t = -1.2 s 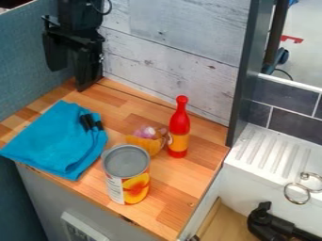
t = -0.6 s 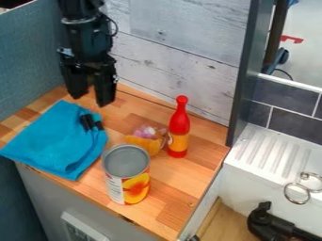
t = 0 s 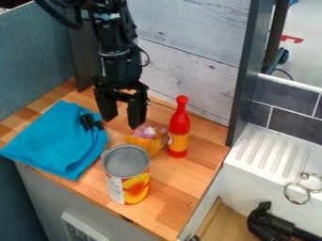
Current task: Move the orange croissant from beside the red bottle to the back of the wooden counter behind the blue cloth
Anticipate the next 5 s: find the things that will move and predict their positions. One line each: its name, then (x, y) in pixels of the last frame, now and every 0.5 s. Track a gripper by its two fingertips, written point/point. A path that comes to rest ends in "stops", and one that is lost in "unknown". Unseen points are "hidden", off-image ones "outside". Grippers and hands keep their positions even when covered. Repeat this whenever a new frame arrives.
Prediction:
orange toy croissant: (146, 141) (146, 142) (147, 142) (147, 143) (147, 144) (145, 143) (141, 138) (114, 103) (103, 72) (100, 81) (96, 91)
black robot gripper: (109, 120)/(136, 127) (118, 127)/(145, 133) (122, 132)/(148, 137) (124, 137)/(150, 142) (127, 141)/(148, 146) (132, 141)/(143, 145) (130, 135)/(137, 137) (106, 98)/(112, 100) (95, 67)/(100, 69) (92, 76)/(98, 78) (88, 87)/(94, 89)

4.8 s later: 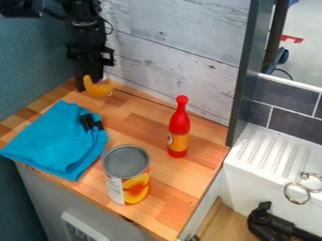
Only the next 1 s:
orange toy croissant: (98, 86) (96, 97) (100, 96)
black robot gripper: (90, 82)/(96, 84) (86, 92)/(94, 94) (85, 86)/(104, 87)

